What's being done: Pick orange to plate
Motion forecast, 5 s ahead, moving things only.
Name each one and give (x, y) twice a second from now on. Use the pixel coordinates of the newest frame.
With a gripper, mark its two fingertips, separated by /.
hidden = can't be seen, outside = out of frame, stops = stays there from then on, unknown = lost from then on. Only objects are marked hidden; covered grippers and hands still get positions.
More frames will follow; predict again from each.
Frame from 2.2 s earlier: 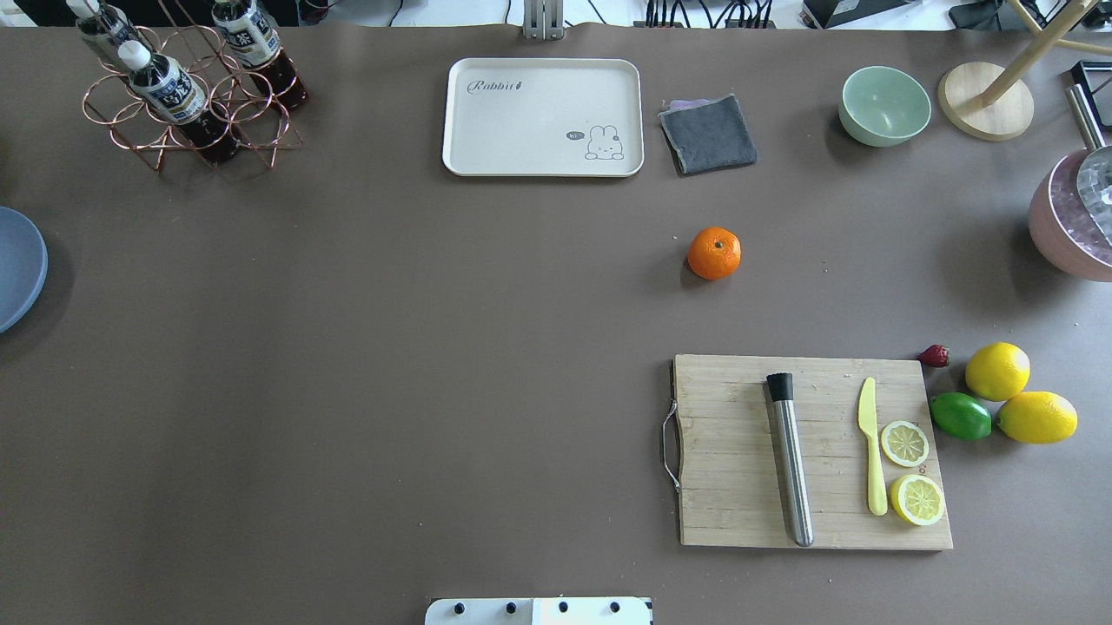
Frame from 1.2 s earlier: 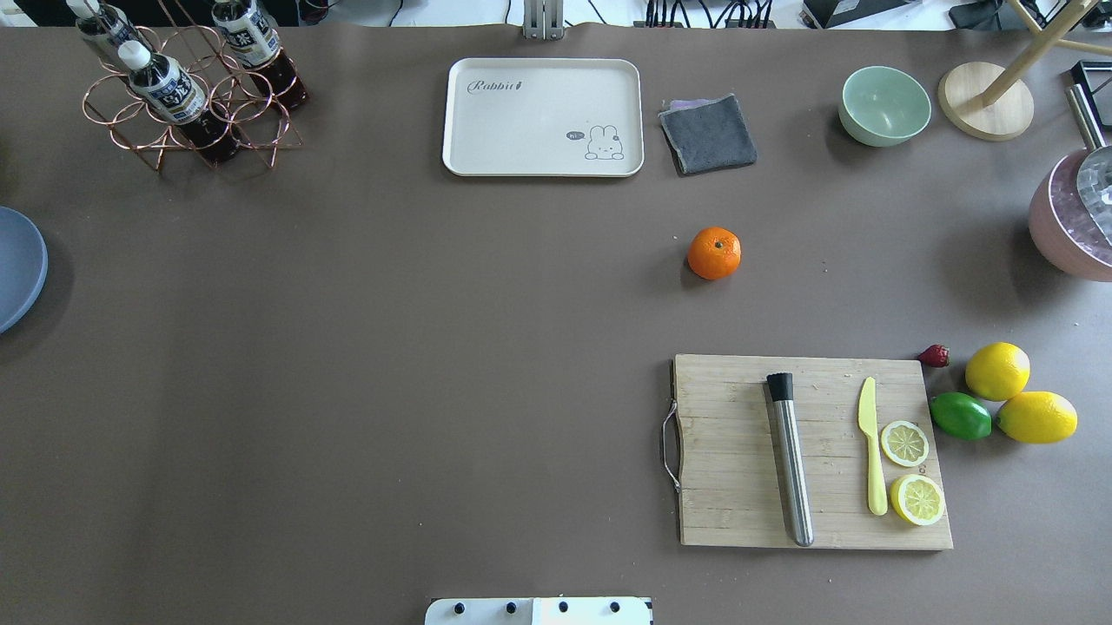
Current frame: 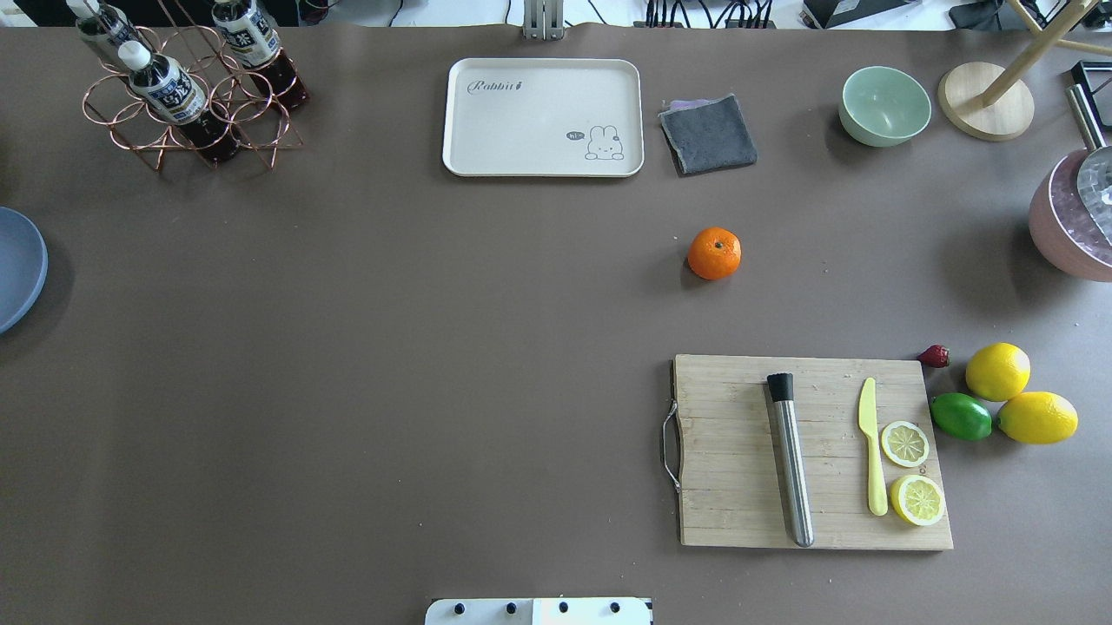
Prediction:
blue plate: (0, 273) (0, 273) (0, 273) (0, 273) (0, 273) (0, 273) (4, 263) (8, 250) (80, 200) (186, 205) (322, 247)
robot's left gripper: outside outside outside outside outside outside outside outside outside (148, 235)/(151, 234) (314, 284)/(317, 282)
robot's right gripper: outside (1089, 245)/outside (1020, 226)/(1080, 221) (925, 218)/(985, 217) (888, 219)/(949, 218) (882, 217)/(944, 217) (881, 218)/(944, 218) (866, 224)/(930, 226) (794, 247)/(858, 247) (741, 241)/(802, 239) (708, 237)/(766, 233)

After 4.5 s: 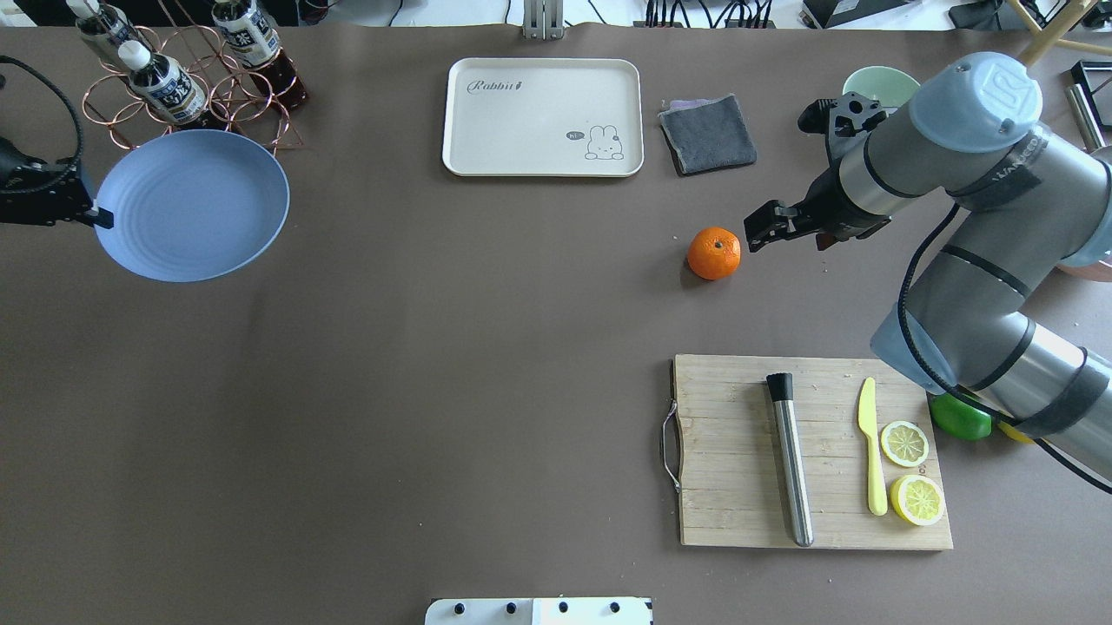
blue plate: (191, 205) (329, 249) (457, 291) (479, 306) (501, 320) (517, 332) (520, 337) stops
orange: (714, 254) (714, 254) (714, 254) (714, 254) (714, 254) (706, 252) (683, 246) (659, 240) (597, 276) (525, 327) (521, 334)
robot's left gripper: (158, 237)/(161, 236) (320, 286)/(322, 285) (378, 319)/(380, 317) (398, 334)/(401, 332) (424, 351)/(426, 349) (443, 365)/(446, 364) (449, 376)/(455, 372) (401, 362)/(452, 331) (255, 307)/(312, 286) (193, 295)/(252, 280) (193, 295)/(252, 280)
robot's right gripper: (739, 240)/(800, 238) (706, 237)/(765, 234) (692, 249)/(750, 243) (686, 252)/(744, 245) (686, 254)/(744, 247) (686, 254)/(742, 248) (683, 255)/(736, 250) (654, 239)/(702, 238) (553, 277)/(610, 280) (490, 324)/(544, 327) (497, 329)/(549, 332)

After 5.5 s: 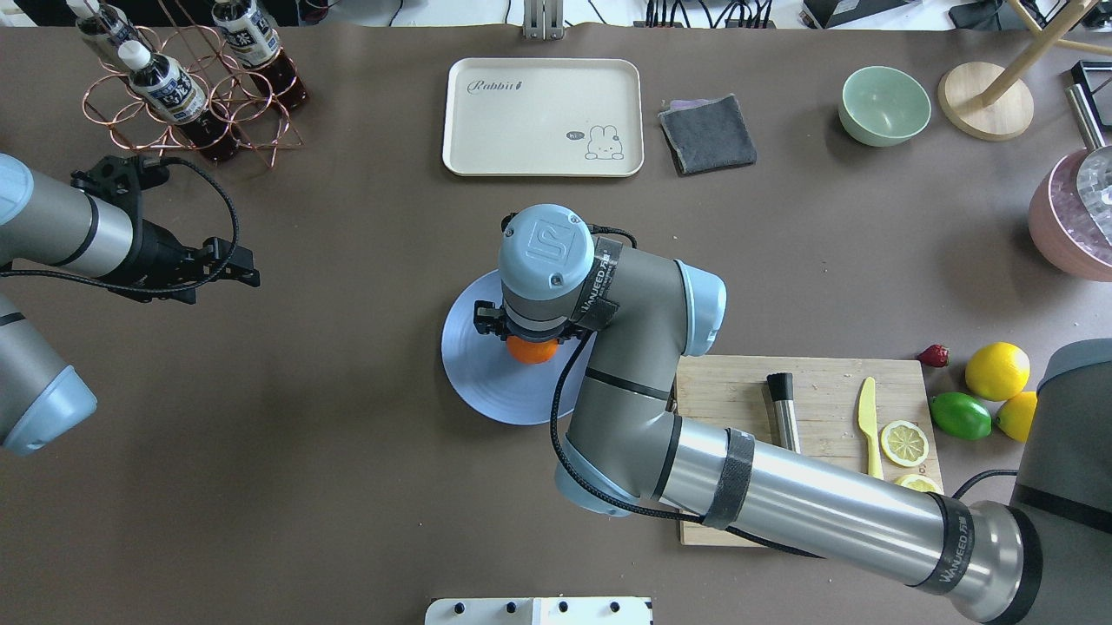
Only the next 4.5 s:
robot's left gripper: (195, 295)/(254, 280) (194, 296)/(253, 281) (149, 273)/(208, 256) outside/(48, 234) outside outside outside outside outside outside
robot's right gripper: (508, 336)/(558, 339) (500, 349)/(563, 351) (583, 294)/(649, 297) (826, 185)/(891, 179) outside outside outside outside outside outside

